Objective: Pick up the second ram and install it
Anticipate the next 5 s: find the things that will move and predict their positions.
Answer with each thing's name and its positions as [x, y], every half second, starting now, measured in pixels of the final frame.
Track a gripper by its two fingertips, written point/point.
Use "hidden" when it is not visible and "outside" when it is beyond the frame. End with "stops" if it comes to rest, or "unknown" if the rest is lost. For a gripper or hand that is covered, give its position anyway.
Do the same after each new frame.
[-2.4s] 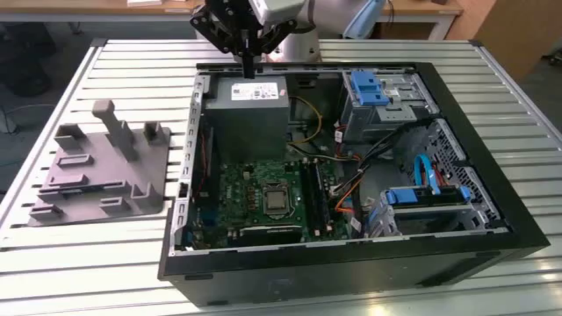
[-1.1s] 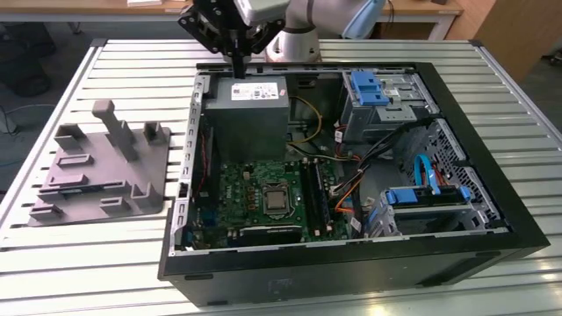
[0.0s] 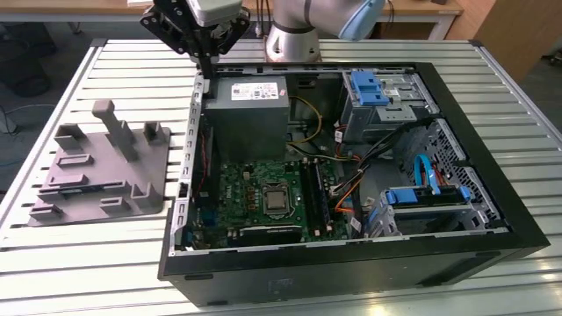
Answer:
gripper: [212, 81]/[212, 81] [204, 82]/[204, 82] [194, 82]/[194, 82] [184, 82]/[184, 82] [175, 83]/[175, 83] [166, 83]/[166, 83] [159, 83]/[159, 83] [151, 84]/[151, 84] [142, 84]/[142, 84] [134, 85]/[134, 85] [124, 85]/[123, 85]

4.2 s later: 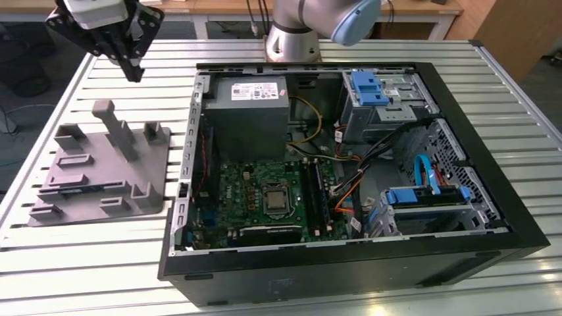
gripper: [139, 84]/[139, 84] [130, 85]/[130, 85] [119, 86]/[119, 86] [107, 87]/[106, 87] [96, 89]/[96, 89] [89, 90]/[89, 90] [83, 91]/[83, 91] [78, 92]/[78, 92] [72, 93]/[72, 93] [67, 94]/[67, 94] [62, 95]/[62, 95]

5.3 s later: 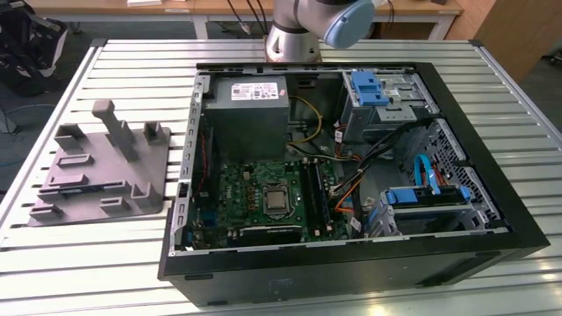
gripper: [58, 95]/[58, 95] [53, 96]/[53, 96] [48, 97]/[48, 97] [43, 98]/[43, 98] [38, 99]/[38, 99] [35, 101]/[35, 101] [37, 105]/[37, 105] [37, 109]/[37, 109] [36, 115]/[36, 115] stops

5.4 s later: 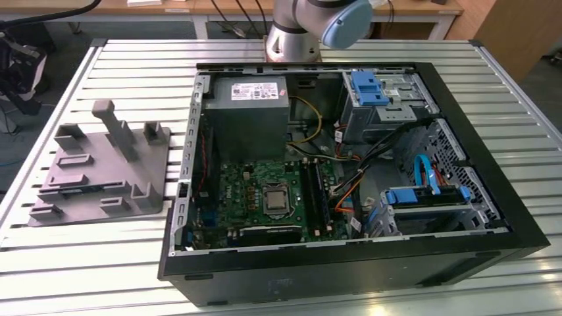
gripper: [39, 118]/[39, 118] [41, 121]/[41, 121] [44, 124]/[44, 124] [47, 127]/[47, 127] [50, 131]/[50, 131] [52, 135]/[52, 135] [55, 138]/[55, 138] [57, 141]/[57, 141] [59, 143]/[59, 143] [61, 145]/[60, 145] [62, 147]/[62, 147]

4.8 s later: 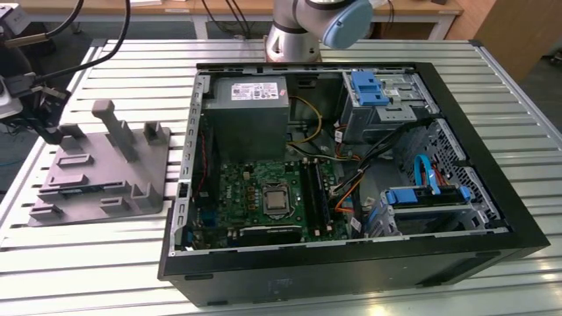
gripper: [62, 146]/[61, 146] [63, 148]/[63, 148] [64, 150]/[64, 150] [66, 151]/[66, 151] [67, 153]/[67, 153] [68, 154]/[68, 154] [70, 156]/[69, 156] [71, 157]/[71, 157] [72, 159]/[72, 159] stops

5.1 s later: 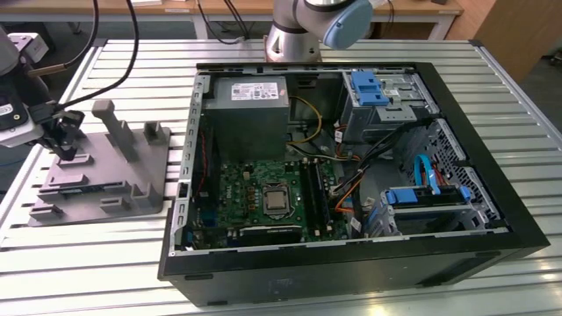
gripper: [75, 162]/[74, 162] [76, 164]/[76, 164] [77, 167]/[77, 167] [79, 169]/[79, 169] [77, 178]/[77, 178] [80, 184]/[80, 184] [85, 186]/[85, 186] stops

